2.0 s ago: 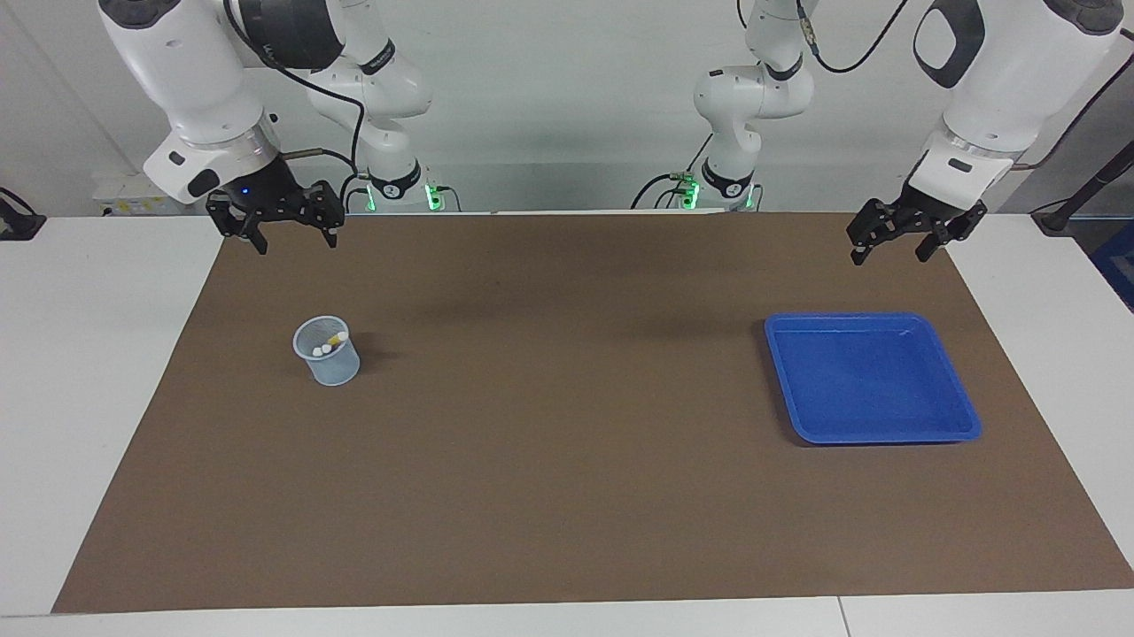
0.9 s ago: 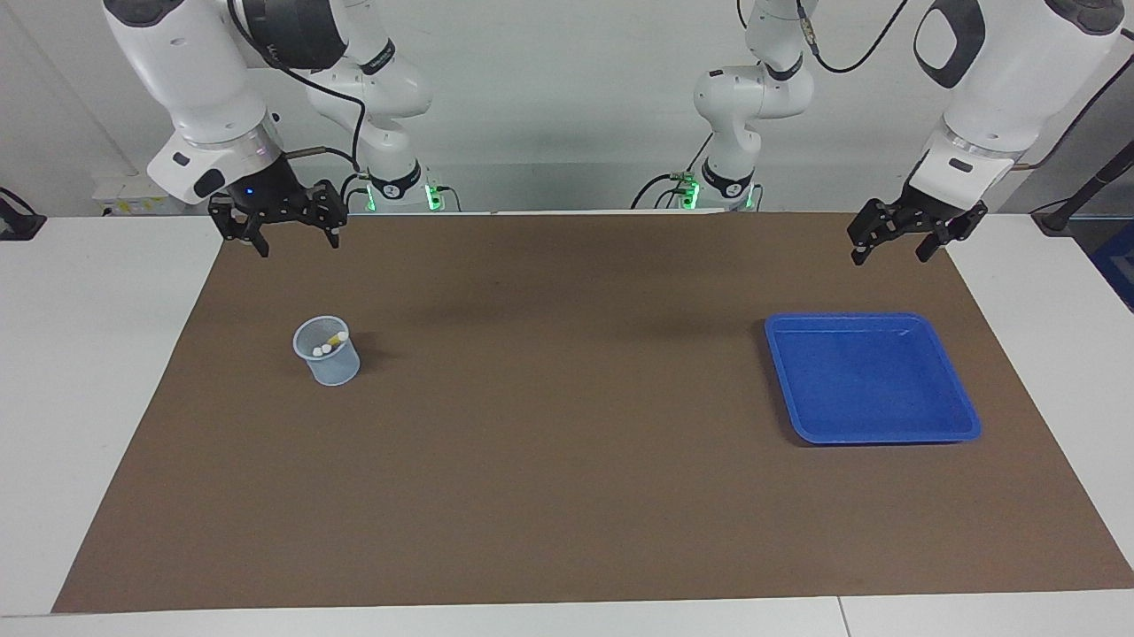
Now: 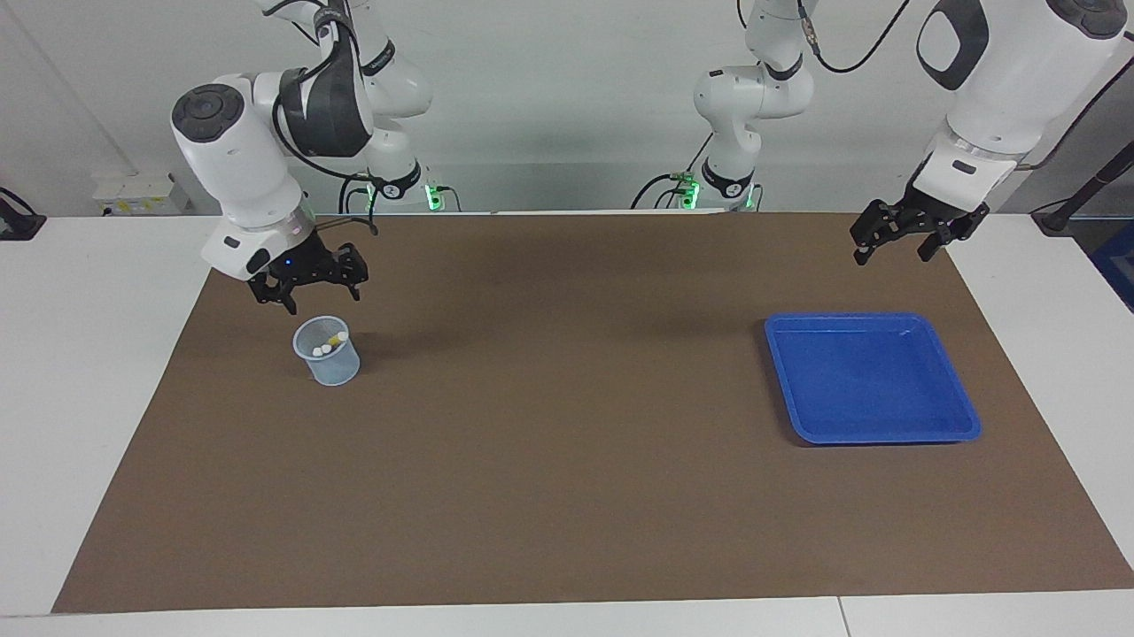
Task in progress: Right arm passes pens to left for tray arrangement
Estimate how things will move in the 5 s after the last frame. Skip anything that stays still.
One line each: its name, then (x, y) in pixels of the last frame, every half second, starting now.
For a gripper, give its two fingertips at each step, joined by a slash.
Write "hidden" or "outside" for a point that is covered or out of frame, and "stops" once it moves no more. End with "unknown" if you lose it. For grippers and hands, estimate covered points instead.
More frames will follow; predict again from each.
yellow pen: (338, 356) (338, 356) (338, 356) (338, 356) (338, 356) (338, 356) (338, 354) (337, 347) (335, 327) (407, 306) (491, 303)
robot's left gripper: (863, 259)/(923, 254) (856, 259)/(915, 255) (861, 251)/(921, 247) (839, 251)/(895, 248) (785, 264)/(832, 259) (744, 266)/(781, 259) (708, 266)/(735, 259) (684, 274)/(700, 265) (681, 276)/(696, 266) (685, 277)/(698, 267) (679, 273)/(685, 261)
robot's right gripper: (292, 315)/(350, 303) (300, 320)/(350, 314) (316, 335)/(355, 335) (334, 344)/(364, 347) (331, 340)/(360, 344) (335, 339)/(355, 342) (335, 335)/(346, 336) (323, 324)/(333, 324) (321, 306)/(333, 306) (391, 290)/(403, 288) (479, 276)/(489, 274)

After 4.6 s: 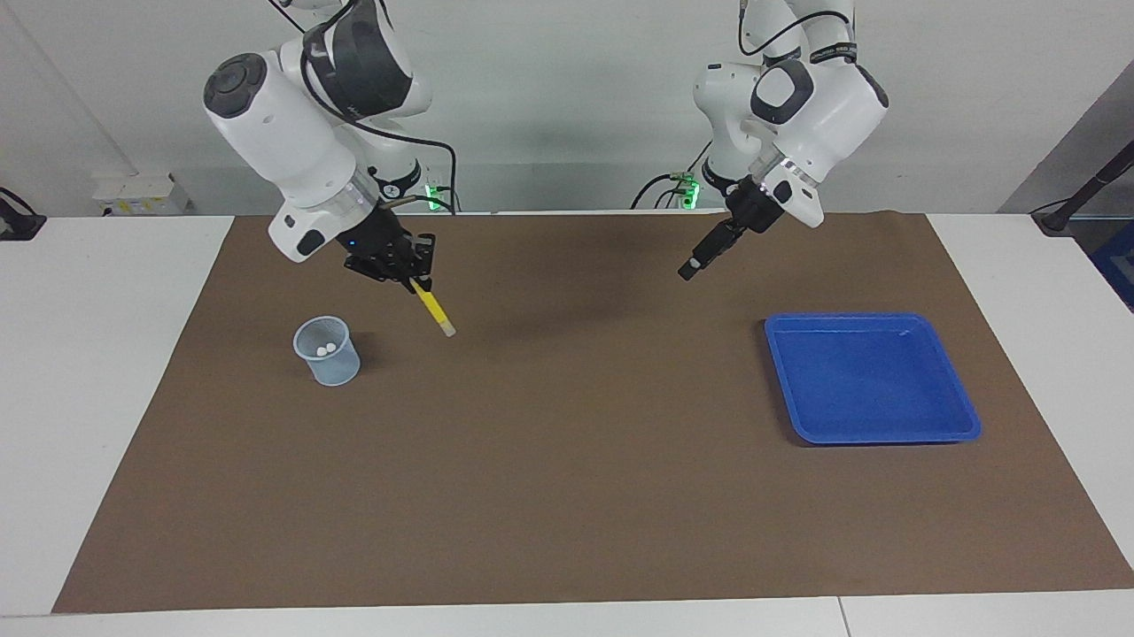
yellow pen: (432, 306) (512, 302) (589, 297) (607, 300) (610, 300) stops
robot's left gripper: (685, 277)/(698, 266) (672, 272)/(674, 259) (633, 272)/(621, 259) (611, 280)/(596, 265) (613, 287)/(595, 272) (625, 306)/(603, 290) (629, 321)/(609, 306) (617, 320)/(606, 312) stops
robot's right gripper: (418, 288)/(429, 287) (495, 277)/(504, 276) (569, 275)/(578, 274) (594, 272)/(603, 272) (593, 274)/(602, 273) (594, 273)/(603, 272) (595, 273)/(603, 272) (594, 273)/(603, 272) (594, 273)/(603, 272) (594, 273)/(603, 272) (579, 271)/(611, 268)

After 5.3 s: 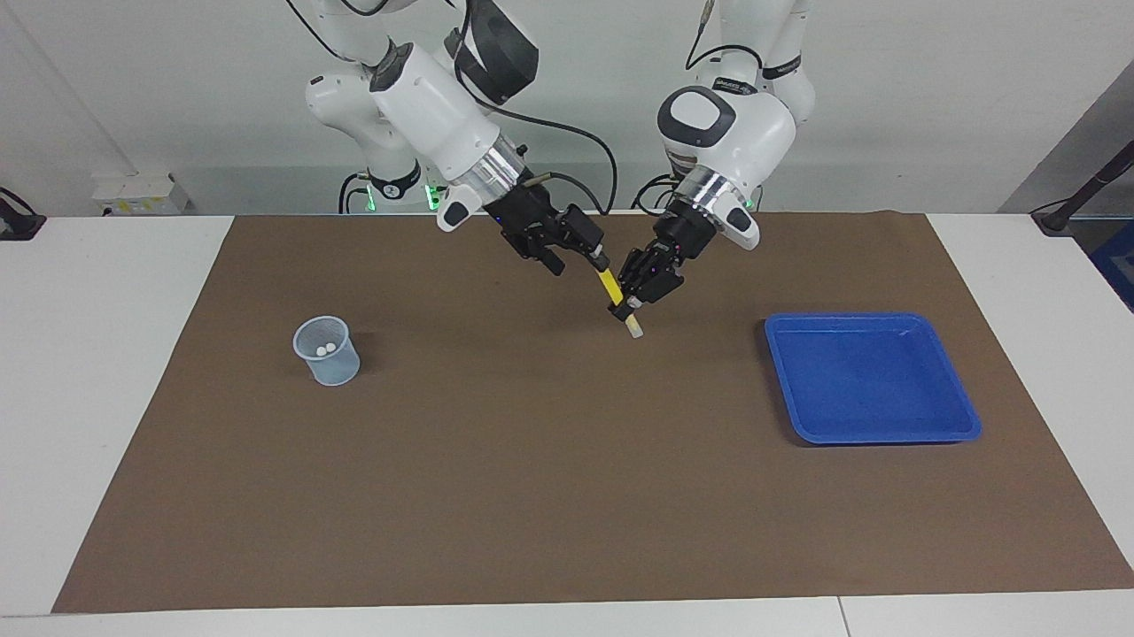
yellow pen: (620, 303) (640, 300) (654, 294) (694, 284) (763, 295) (806, 306) (805, 338) (809, 354) (811, 362) stops
green pen: (328, 361) (328, 361) (328, 361) (328, 361) (328, 361) (328, 361) (328, 361) (328, 361) (327, 357) (321, 347) (315, 332)
robot's left gripper: (619, 319)/(615, 315) (641, 321)/(640, 318) (658, 303)/(663, 301) (709, 294)/(718, 293) (779, 299)/(789, 298) (800, 327)/(809, 326) (798, 350)/(807, 350) (803, 367)/(812, 367) (804, 373)/(813, 372) (795, 372)/(829, 372) (793, 372)/(832, 373)
robot's right gripper: (563, 271)/(604, 267) (487, 290)/(536, 280) (391, 317)/(449, 304) (319, 336)/(378, 321) (297, 353)/(349, 342) (307, 355)/(352, 346) (315, 354)/(345, 348) (323, 353)/(334, 351) (321, 351)/(331, 349) (298, 338)/(309, 334) (295, 317)/(308, 313)

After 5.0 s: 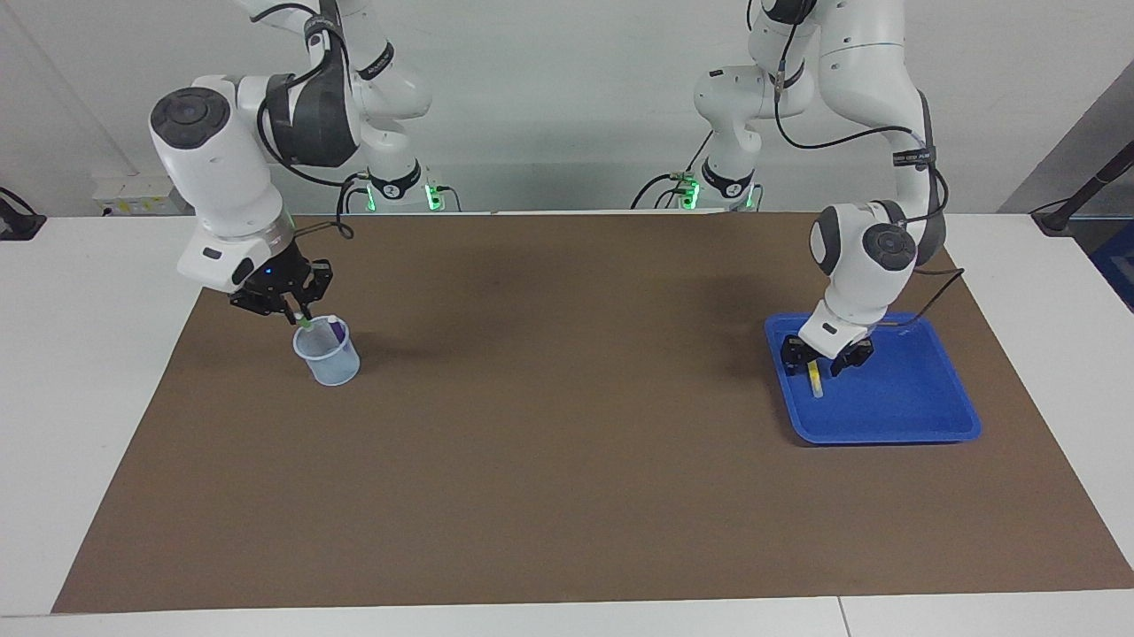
green pen: (314, 333) (355, 313) (391, 315) (527, 304) (575, 296) (612, 296) stops
robot's left gripper: (793, 372)/(832, 373) (791, 367)/(827, 364) (785, 359)/(802, 343) (775, 355)/(763, 328) (733, 357)/(706, 323) (689, 325)/(662, 290) (642, 309)/(627, 276) (646, 314)/(626, 284) (650, 318)/(625, 291) (636, 319)/(612, 292) (633, 319)/(614, 298)
robot's right gripper: (295, 317)/(307, 313) (355, 305)/(367, 300) (446, 297)/(458, 292) (506, 298)/(517, 294) (553, 288)/(562, 285) (591, 284)/(599, 282) stops

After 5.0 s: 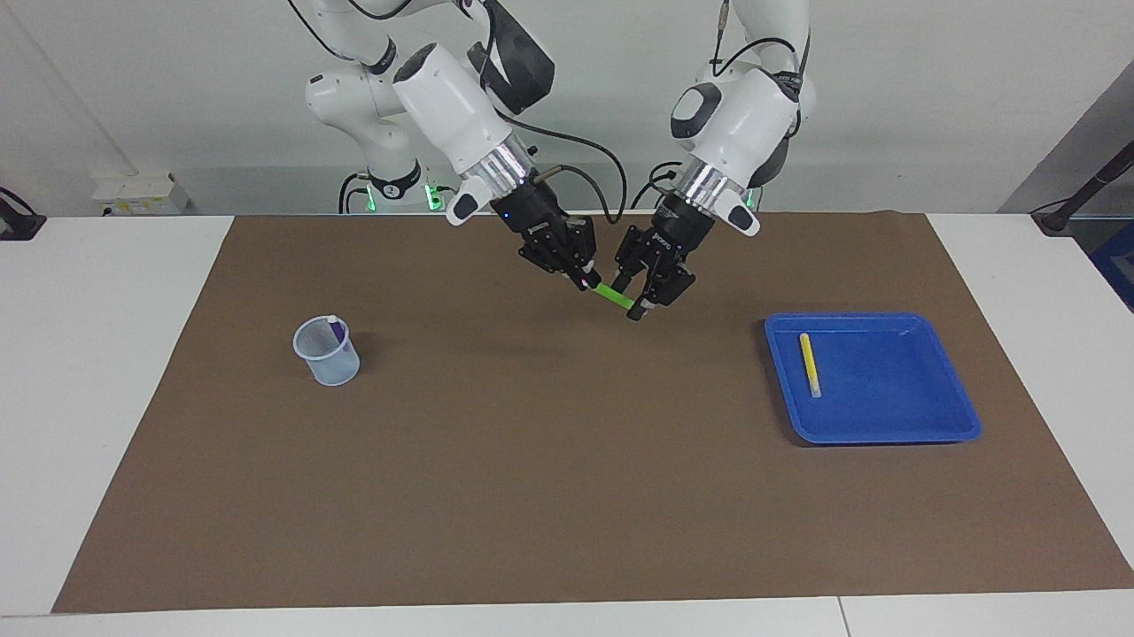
green pen: (617, 296) (617, 296) (616, 298) (615, 299) (616, 301) (635, 299) (707, 291) (785, 290) (839, 309) (855, 330) (861, 353)
robot's left gripper: (633, 319)/(614, 298) (634, 320)/(614, 300) (624, 318)/(608, 301) (615, 313)/(609, 307) (618, 314)/(612, 308) (632, 316)/(630, 311) (698, 304)/(702, 300) (780, 299)/(787, 298) (832, 311)/(841, 311) (851, 338)/(860, 338) (857, 364)/(866, 364)
robot's right gripper: (588, 287)/(596, 285) (588, 287)/(596, 285) (587, 287)/(596, 285) (586, 288)/(594, 286) (580, 287)/(598, 283) (505, 300)/(552, 286) (397, 299)/(452, 285) (309, 321)/(364, 302) (295, 324)/(348, 305) (306, 326)/(355, 313) (317, 331)/(358, 320)

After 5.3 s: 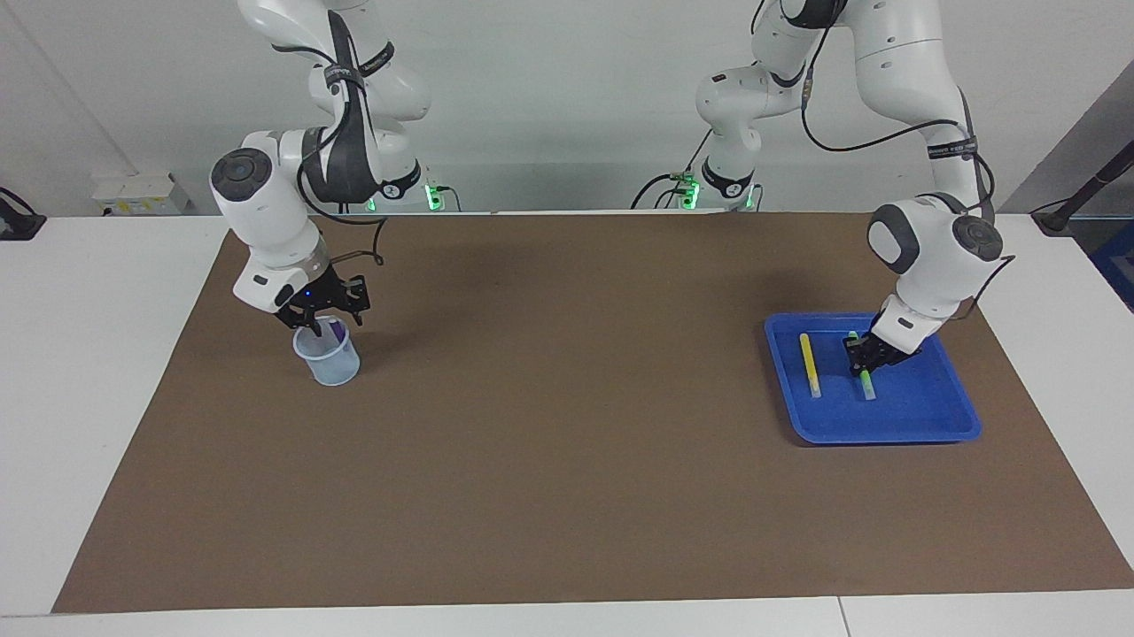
purple pen: (340, 345) (340, 345) (340, 345) (339, 344) (338, 338) (360, 325) (416, 323) (473, 332) (551, 327) (605, 322) (620, 317)
robot's left gripper: (855, 375)/(864, 374) (853, 380)/(873, 380) (849, 378)/(894, 376) (860, 366)/(903, 360) (836, 339)/(871, 325) (817, 319)/(832, 296) (782, 313)/(776, 281) (764, 321)/(741, 283) (691, 317)/(671, 281) (653, 308)/(630, 275) (653, 312)/(626, 280)
robot's right gripper: (320, 333)/(358, 323) (325, 332)/(352, 325) (331, 331)/(341, 329) (329, 332)/(339, 329) (315, 318)/(326, 315) (351, 308)/(362, 303) (411, 308)/(421, 303) (489, 312)/(499, 308) (552, 304)/(561, 301) (592, 294)/(600, 292) (600, 288)/(609, 285)

